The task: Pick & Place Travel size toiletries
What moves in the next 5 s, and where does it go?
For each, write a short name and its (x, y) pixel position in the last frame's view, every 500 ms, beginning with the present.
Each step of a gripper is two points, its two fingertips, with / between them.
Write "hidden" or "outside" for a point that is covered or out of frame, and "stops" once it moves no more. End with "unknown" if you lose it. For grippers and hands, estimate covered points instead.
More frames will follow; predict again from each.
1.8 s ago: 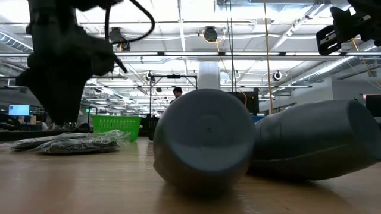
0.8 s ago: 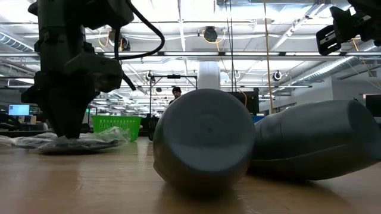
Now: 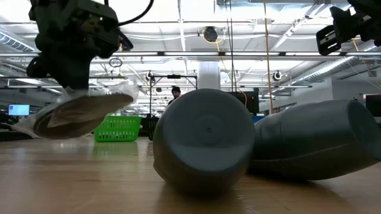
dark item in clear plastic wrapper: (80, 111) (73, 129) (67, 143) stops
dark item in clear plastic wrapper: (54, 118) (41, 132) (31, 143) (31, 143) (31, 143) (31, 142) (41, 130) (83, 88) (108, 76) (112, 93) (114, 106)
robot's left gripper: (88, 102)/(88, 102) (67, 139)/(70, 138) (33, 141)/(44, 141) (36, 127)/(48, 128) (34, 134)/(47, 136) (23, 144)/(35, 146) (39, 134)/(39, 134) (95, 76)/(95, 76) (123, 70)/(123, 70) (124, 99)/(124, 99) (118, 103)/(118, 103)

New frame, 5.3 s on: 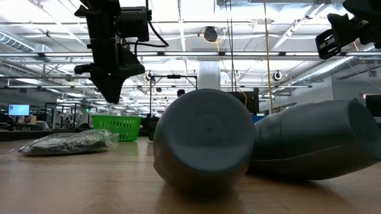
dark item in clear plastic wrapper: (68, 143) (68, 143) (68, 143) (68, 144) (70, 143) (74, 143) (75, 143) (75, 136) (90, 101) (107, 89) (117, 104)
robot's left gripper: (111, 104)/(116, 105) (122, 87)/(131, 85) (123, 62)/(126, 50) (88, 104)/(89, 97) (81, 141)/(84, 142) (91, 109)/(97, 107) (76, 139)/(81, 141) (69, 145)/(70, 146) (100, 83)/(100, 83) (122, 70)/(122, 70) (120, 106)/(120, 106)

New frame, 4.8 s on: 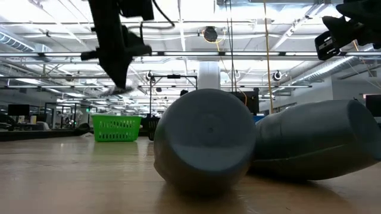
dark item in clear plastic wrapper: (117, 91) (117, 122) hidden hidden hidden hidden hidden hidden hidden hidden hidden
white travel-size tube: hidden hidden hidden hidden hidden hidden hidden hidden (130, 140) (150, 108) (202, 36)
robot's left gripper: (123, 91)/(123, 91) (114, 123)/(114, 123) (114, 109)/(121, 110) (140, 65)/(151, 58) (174, 46)/(181, 20) (172, 113)/(186, 101) (174, 142)/(192, 134) (123, 157)/(141, 159) (123, 158)/(129, 160) (179, 84)/(179, 84) outside
robot's right gripper: (335, 8)/(324, 17) (335, 8)/(324, 17) (335, 8)/(324, 17) (335, 8)/(324, 18) (335, 8)/(324, 17) (335, 8)/(324, 17) (335, 8)/(324, 17) (335, 8)/(324, 17) (335, 8)/(324, 17) (335, 8)/(324, 17) (315, 5)/(306, 12)

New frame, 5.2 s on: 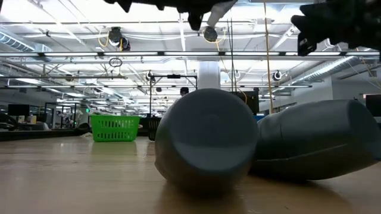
white travel-size tube: (223, 7) (223, 18) (221, 23) (219, 26) (234, 59) (249, 92) (252, 102) hidden hidden hidden hidden
robot's left gripper: outside (233, 11)/(233, 11) (231, 19)/(231, 19) (229, 25)/(229, 23) (211, 39)/(215, 29) (170, 65)/(178, 65) (169, 73)/(177, 73) (176, 72)/(183, 69) (215, 80)/(221, 68) (193, 111)/(207, 106) (192, 134)/(211, 131)
robot's right gripper: (300, 11)/(293, 18) (257, 10)/(251, 28) (230, 3)/(226, 21) (229, 8)/(228, 12) (230, 24)/(230, 25) (250, 75)/(250, 75) (250, 85)/(252, 86) (240, 43)/(237, 55) outside/(249, 1) outside/(253, 9) outside/(250, 11)

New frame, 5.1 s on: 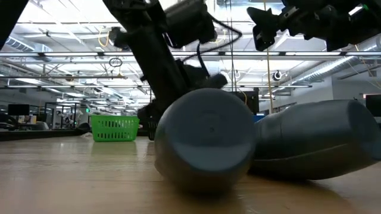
pale purple tube with white cap: hidden hidden hidden (210, 40) (217, 2) (227, 5) (228, 9) (229, 14) (235, 37) (247, 80) (251, 99)
robot's left gripper: (190, 142)/(209, 139) (188, 149)/(202, 149) (201, 115)/(204, 114) (195, 35)/(197, 32) (216, 7)/(216, 2) (225, 12)/(224, 7) (224, 18)/(223, 14) (224, 19)/(223, 13) (202, 44)/(203, 37) (189, 41)/(192, 37) (192, 48)/(195, 44)
robot's right gripper: outside/(251, 10) outside/(251, 12) outside/(252, 17) outside/(260, 11) (266, 11)/(254, 26) (249, 2)/(237, 18) outside/(233, 4) outside/(236, 2) (240, 15)/(239, 16) (248, 70)/(248, 70) (251, 95)/(252, 95)

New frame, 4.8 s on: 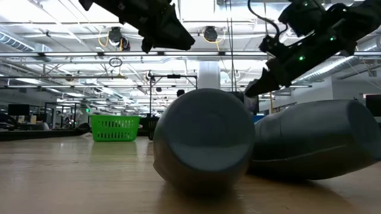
white tube with red end: hidden hidden hidden hidden hidden hidden hidden (210, 74) (201, 29) (203, 16) (211, 15)
robot's left gripper: (191, 46)/(194, 42) (192, 48)/(195, 43) (196, 44)/(198, 37) (224, 78)/(224, 77) (220, 120)/(231, 116) (215, 151)/(235, 151) (212, 142)/(214, 142) (213, 73)/(213, 73) (201, 31)/(201, 30) (210, 14)/(210, 13) (215, 13)/(215, 13)
robot's right gripper: (252, 91)/(253, 91) (250, 93)/(252, 94) (242, 72)/(244, 76) (245, 54)/(245, 59) (253, 33)/(252, 39) (254, 33)/(252, 39) (254, 33)/(252, 39) (262, 31)/(260, 38) (263, 32)/(261, 39) (254, 26)/(252, 34) (246, 12)/(240, 29)

